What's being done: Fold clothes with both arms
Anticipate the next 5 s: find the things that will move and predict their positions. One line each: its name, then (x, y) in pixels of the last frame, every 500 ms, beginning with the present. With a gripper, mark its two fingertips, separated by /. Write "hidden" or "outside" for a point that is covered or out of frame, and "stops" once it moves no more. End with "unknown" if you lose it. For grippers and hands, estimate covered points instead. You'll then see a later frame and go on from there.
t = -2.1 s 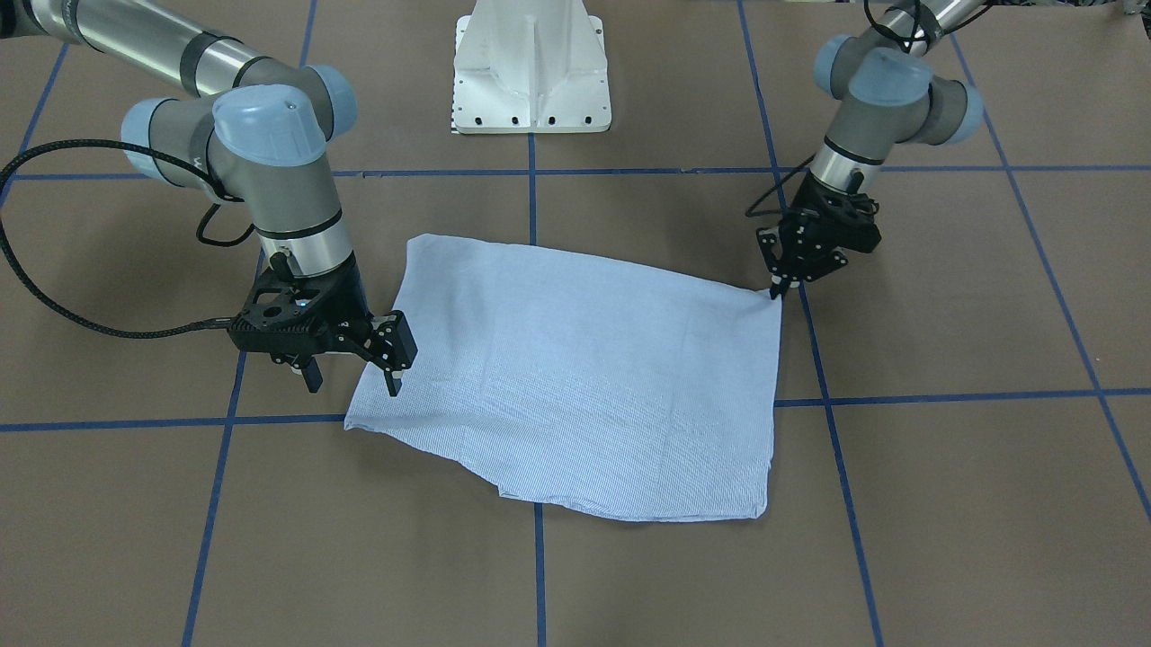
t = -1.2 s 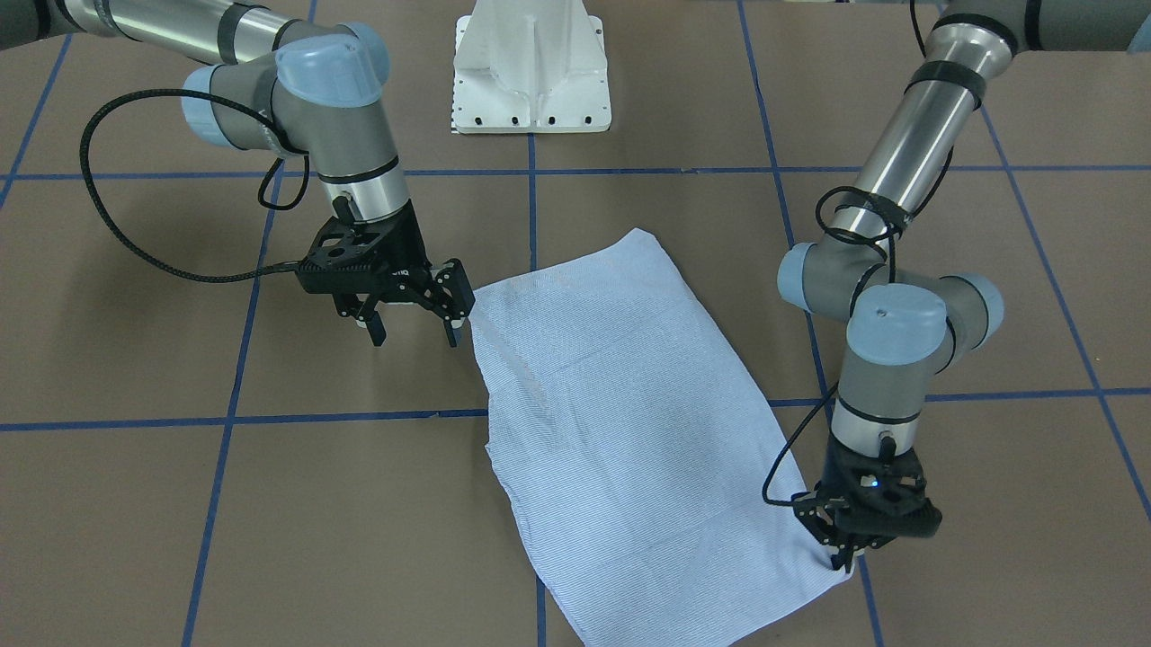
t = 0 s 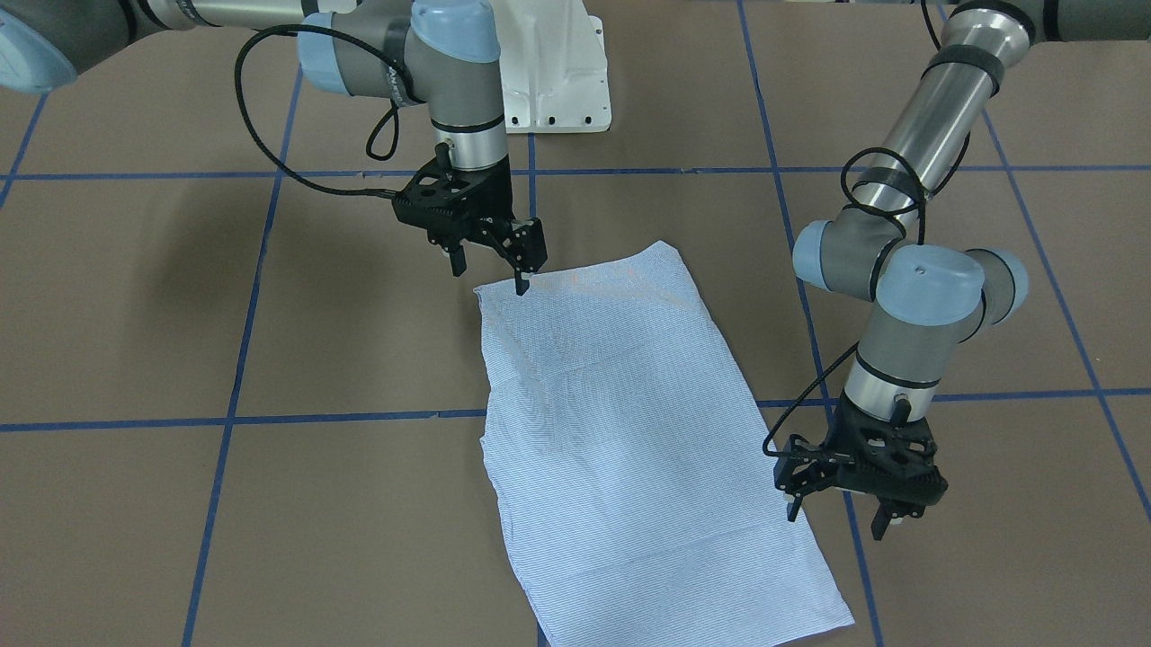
robot's left gripper: (870, 535)/(792, 518) (871, 523)/(793, 505) (869, 521)/(792, 503) (868, 521)/(791, 502) (868, 520)/(791, 502) (869, 520)/(792, 502) (871, 517)/(795, 499) (868, 510)/(791, 491) (825, 414)/(759, 397) (759, 301)/(706, 290) (716, 276)/(666, 271)
robot's right gripper: (520, 292)/(462, 275) (539, 291)/(492, 268) (539, 306)/(499, 284) (533, 311)/(498, 290) (529, 314)/(497, 295) (532, 314)/(501, 295) (530, 308)/(516, 301) (525, 305)/(523, 304) stops

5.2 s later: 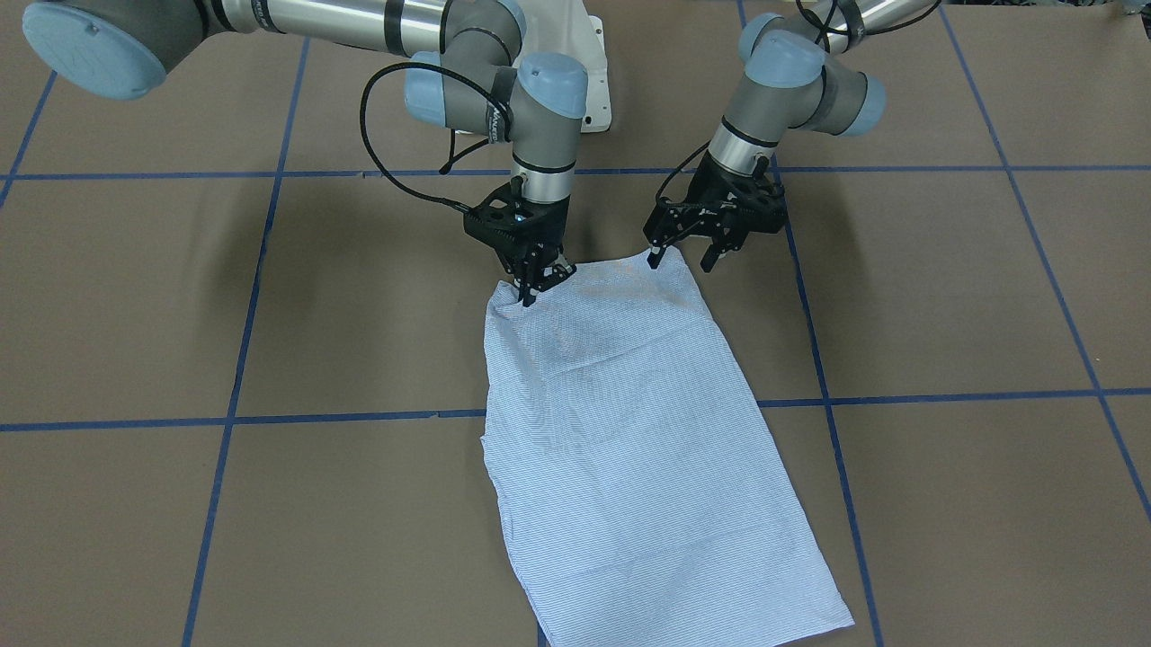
light blue striped cloth: (642, 460) (642, 460) (638, 453) (588, 358) (537, 264) (533, 252) (539, 282) (544, 321) (549, 351) (551, 360) (553, 362)
robot's left gripper: (702, 272)/(652, 267) (679, 275)/(663, 274) (667, 270)/(667, 270) (634, 211)/(633, 211) (606, 123)/(606, 123) (607, 87)/(607, 87) (615, 175)/(615, 175) (647, 299)/(647, 299) (655, 383)/(654, 383) (684, 426)/(655, 424) (748, 423)/(677, 406)
robot's right gripper: (527, 303)/(525, 302) (527, 304)/(525, 303) (525, 303)/(524, 303) (487, 238)/(485, 237) (458, 96)/(456, 95) (451, 98)/(450, 98) (466, 188)/(465, 188) (476, 291)/(475, 290) (485, 343)/(484, 343) (493, 366)/(468, 358) (542, 349)/(477, 331)

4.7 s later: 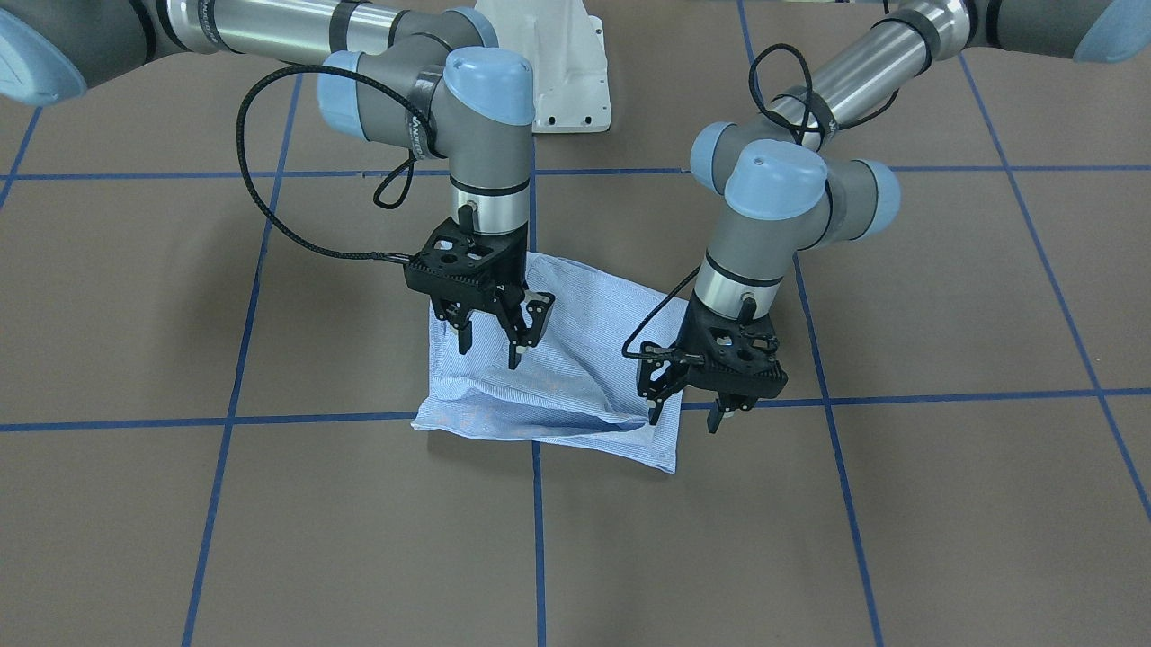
robot's left gripper: (708, 428)/(655, 421) (756, 421)/(684, 404) (825, 432)/(750, 406) (867, 430)/(790, 402) (858, 425)/(782, 401) (773, 404)/(704, 391) (694, 415)/(631, 421) (648, 422)/(597, 437) (633, 419)/(588, 435) (611, 432)/(609, 433) (626, 457)/(625, 458)
robot's right gripper: (510, 365)/(470, 352) (550, 341)/(484, 323) (594, 383)/(529, 364) (607, 447)/(540, 433) (616, 476)/(541, 463) (553, 476)/(473, 474) (467, 458)/(386, 466) (453, 454)/(373, 462) stops

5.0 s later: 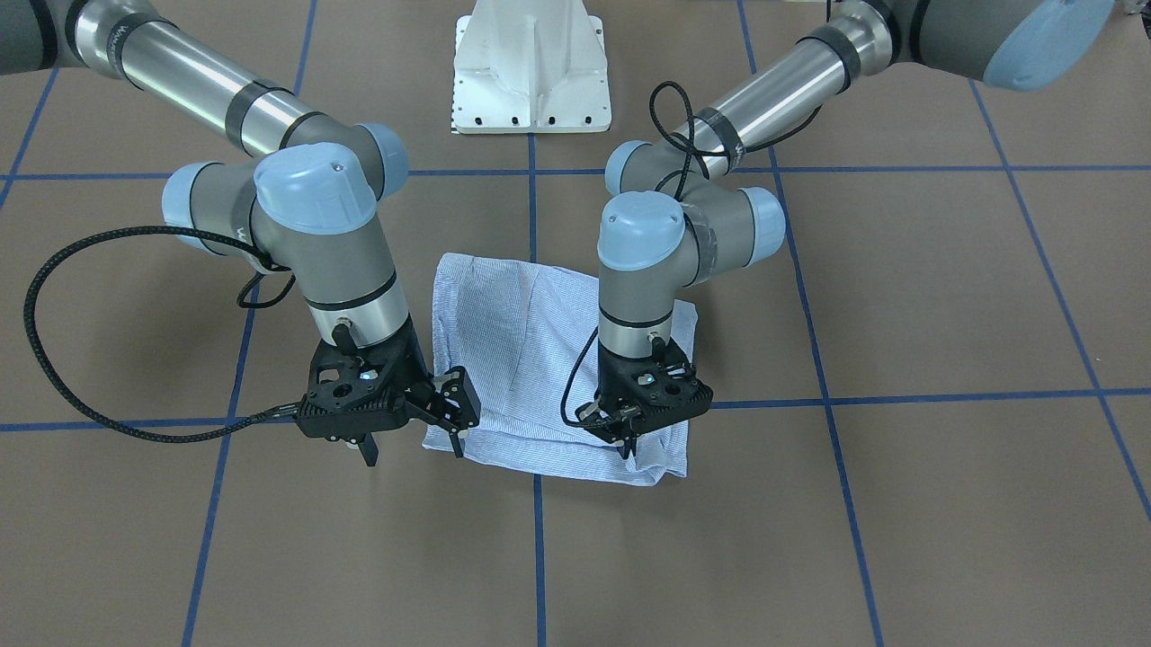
robot's left gripper: (626, 453)/(625, 454) (628, 480)/(625, 481) (668, 468)/(618, 473) (768, 432)/(695, 418) (792, 432)/(717, 415) (794, 432)/(718, 415) (793, 431)/(718, 414) (795, 428)/(720, 412) (865, 354)/(791, 334) (1068, 281)/(984, 254) outside/(1115, 201)
robot's right gripper: (458, 452)/(378, 460) (467, 447)/(388, 455) (495, 417)/(418, 419) (526, 311)/(458, 298) (532, 279)/(471, 265) (523, 300)/(463, 289) (523, 326)/(465, 316) (514, 302)/(449, 292) (402, 304)/(323, 299) (159, 307)/(64, 317) outside

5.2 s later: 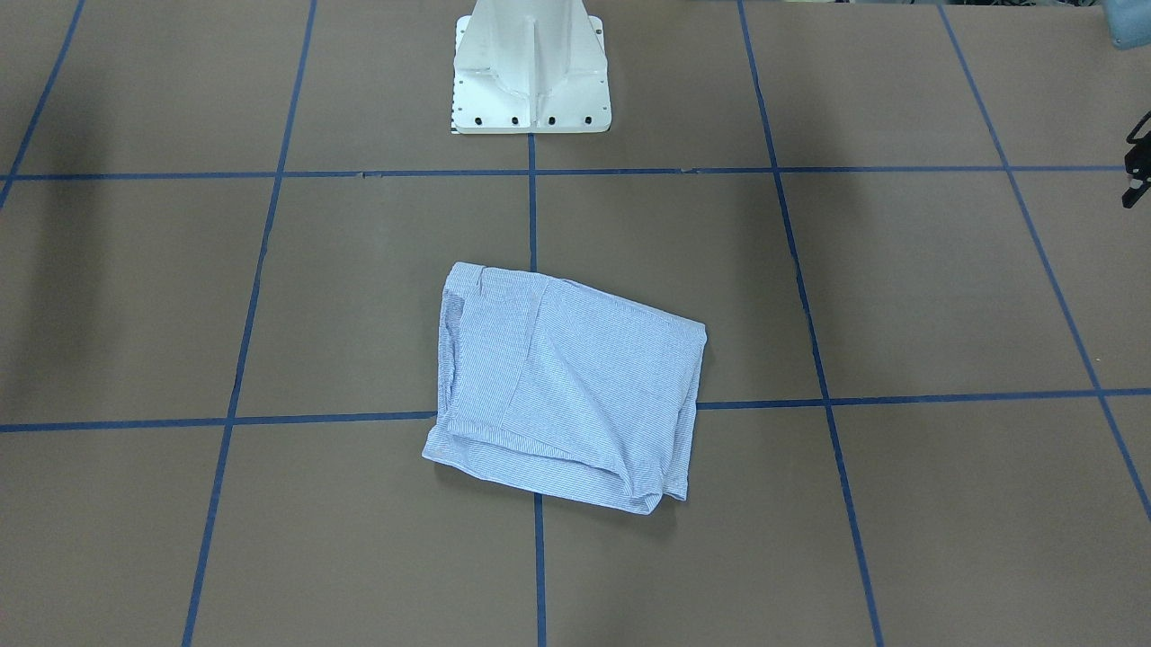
robot's left gripper: outside/(1128, 205) outside outside stops

